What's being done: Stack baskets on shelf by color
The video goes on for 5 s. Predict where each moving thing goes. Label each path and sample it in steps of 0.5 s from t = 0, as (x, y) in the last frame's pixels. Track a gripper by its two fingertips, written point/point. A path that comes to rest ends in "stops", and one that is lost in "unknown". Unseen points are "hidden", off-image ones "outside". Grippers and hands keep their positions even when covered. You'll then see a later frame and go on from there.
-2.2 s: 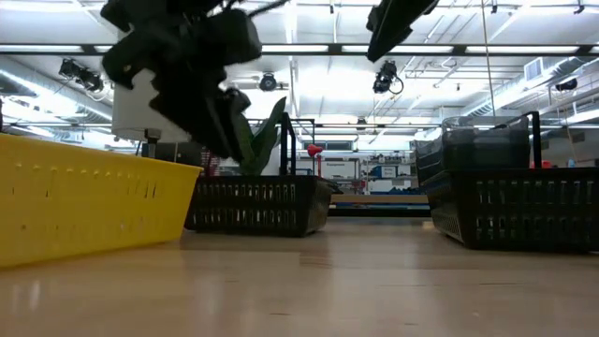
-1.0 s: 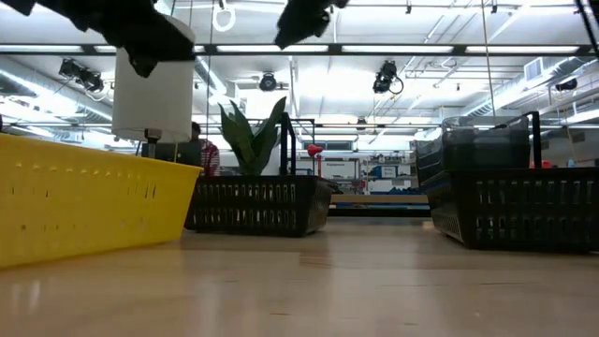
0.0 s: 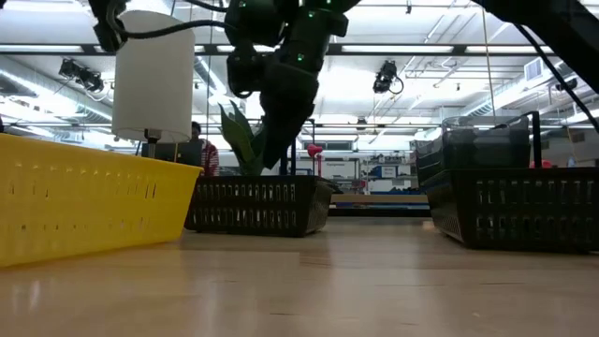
black slotted basket: (260, 205) (260, 205) (272, 200) (350, 163) (497, 78) (520, 159) (517, 200) stops
robot's right gripper: (267, 164)/(267, 168) (278, 191)/(282, 195) (288, 211)/(288, 211) (318, 155)/(318, 155) (426, 116)/(426, 116) (441, 159)/(439, 160) (453, 160)/(418, 166) (467, 139)/(429, 151) (492, 125)/(469, 134) outside/(574, 159) outside/(588, 207)

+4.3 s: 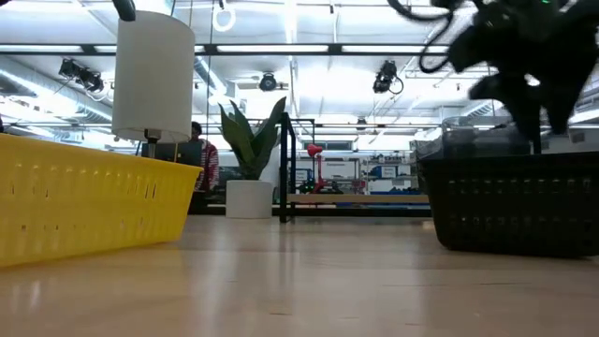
black slotted basket: (517, 200) (517, 200) (517, 200) (517, 200) (507, 200) (505, 200) (500, 200) (493, 200) (487, 199) stops
black slotted basket: (518, 211) (518, 211) (518, 211) (518, 211) (507, 210) (504, 210) (499, 209) (493, 208) (487, 207) stops
black slotted basket: hidden hidden hidden hidden (550, 67) (505, 62) (490, 93) (487, 132) (483, 172) (485, 181) (486, 189)
robot's right gripper: (561, 133)/(534, 142) outside/(597, 189) outside/(575, 222) outside outside outside (503, 97)/(501, 99) (467, 132)/(457, 149) (461, 121)/(451, 146) (472, 185)/(446, 194) (471, 218)/(454, 216)

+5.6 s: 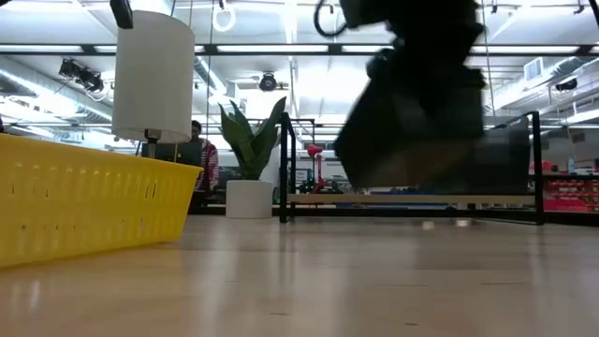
black slotted basket: (409, 129) (385, 99) (389, 139) (398, 167) (408, 173) stops
black slotted basket: (409, 137) (384, 106) (388, 144) (398, 171) (408, 177) stops
black slotted basket: (410, 122) (385, 93) (389, 134) (398, 164) (408, 170) stops
robot's left gripper: outside outside outside outside outside outside (160, 62)/(162, 44) (93, 59)/(93, 45) outside outside outside
robot's right gripper: (434, 118)/(431, 119) (389, 84)/(388, 85) (381, 136)/(381, 136) (400, 180)/(400, 180) (413, 184)/(410, 183) (404, 160)/(400, 160) (339, 95)/(340, 99) (330, 74)/(330, 77) (319, 56)/(320, 59) (324, 27)/(324, 32) outside/(327, 1)

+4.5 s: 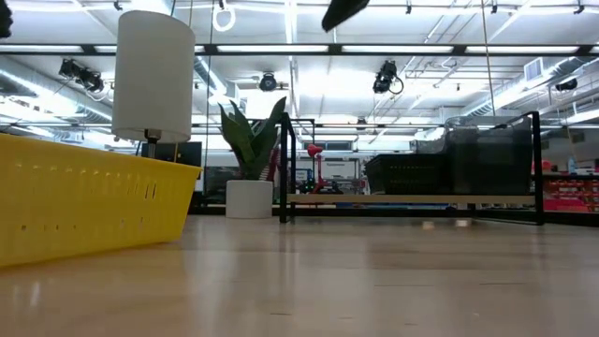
yellow slotted basket: hidden hidden hidden hidden hidden (86, 90) (95, 155) (102, 159) (94, 110) (96, 150) (97, 163)
robot's left gripper: outside outside outside outside (156, 83)/(156, 82) (148, 134)/(147, 134) (162, 146)/(144, 139) (179, 132)/(168, 125) (155, 139)/(153, 138) (166, 148)/(158, 143) (183, 134)/(168, 115)
robot's right gripper: (324, 27)/(324, 32) outside/(327, 1) outside outside outside outside outside outside stops

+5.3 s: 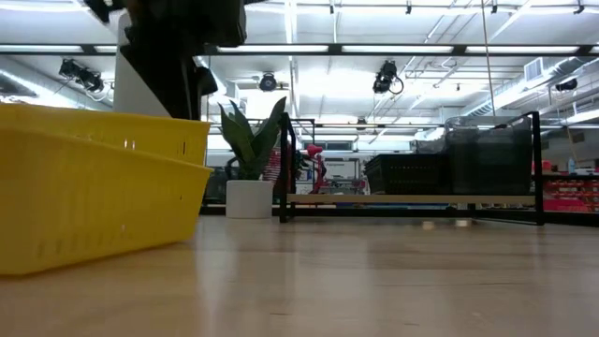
yellow slotted basket: (97, 163) (94, 171) (90, 180) (90, 180) (90, 180) (90, 180) (90, 180) (90, 180) (91, 180) (92, 183) (93, 184)
yellow slotted basket: hidden hidden hidden hidden hidden hidden (129, 58) (102, 56) (88, 71) (92, 133) (93, 168)
robot's left gripper: (194, 133)/(186, 123) (180, 197)/(173, 198) (143, 162)/(143, 162) (85, 155)/(104, 154) (102, 185)/(128, 187) (113, 207)/(119, 207) (144, 90)/(144, 90) outside outside (44, 81)/(20, 61) (36, 61)/outside
robot's right gripper: outside outside outside outside outside outside outside outside/(318, 1) outside stops

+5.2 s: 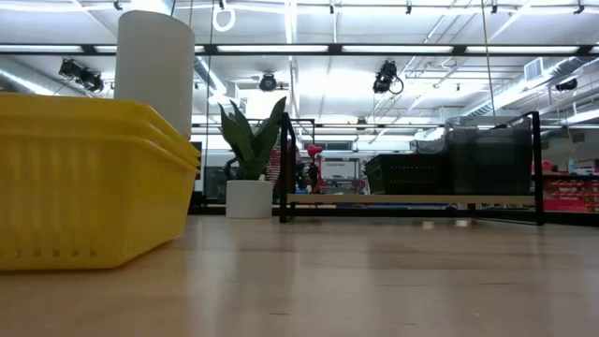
yellow slotted basket: (93, 200) (93, 200) (297, 203) (311, 203) (319, 202) stops
yellow slotted basket: (93, 184) (93, 184) (297, 190) (311, 191) (319, 191) stops
yellow slotted basket: (93, 168) (93, 168) (297, 176) (311, 178) (319, 179) stops
robot's left gripper: outside outside (199, 190)/(199, 190) (314, 168)/(314, 167) (321, 109)/(322, 109) (291, 7)/(292, 6) outside outside outside outside outside
robot's right gripper: outside outside outside outside/(348, 9) (356, 17)/(355, 29) (347, 23)/(350, 43) (320, 21)/(328, 52) (273, 27)/(286, 68) (225, 54)/(249, 94) (252, 135)/(275, 155) (294, 188)/(297, 189)

